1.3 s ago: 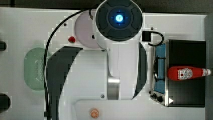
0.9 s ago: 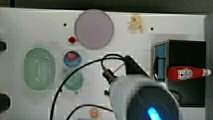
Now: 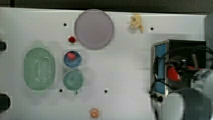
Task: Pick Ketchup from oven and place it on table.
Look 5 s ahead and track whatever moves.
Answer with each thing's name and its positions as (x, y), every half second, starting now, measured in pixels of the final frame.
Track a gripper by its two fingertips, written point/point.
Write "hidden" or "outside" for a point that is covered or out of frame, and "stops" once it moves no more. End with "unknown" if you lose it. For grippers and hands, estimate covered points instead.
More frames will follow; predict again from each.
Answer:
gripper: (177, 86)/(171, 64) (201, 87)/(201, 67) (191, 83)/(190, 66) (181, 80)/(181, 64) (183, 78)/(184, 66) (190, 79)/(188, 65) (176, 62)/(171, 46) (138, 49)/(128, 36) (114, 68)/(105, 58) (118, 69)/(111, 61) (117, 72)/(108, 62)

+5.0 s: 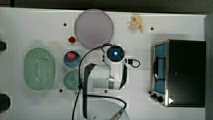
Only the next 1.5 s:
gripper: (117, 72)/(108, 62) (115, 69)/(105, 58) (117, 48)/(103, 33) (122, 51)/(103, 30)

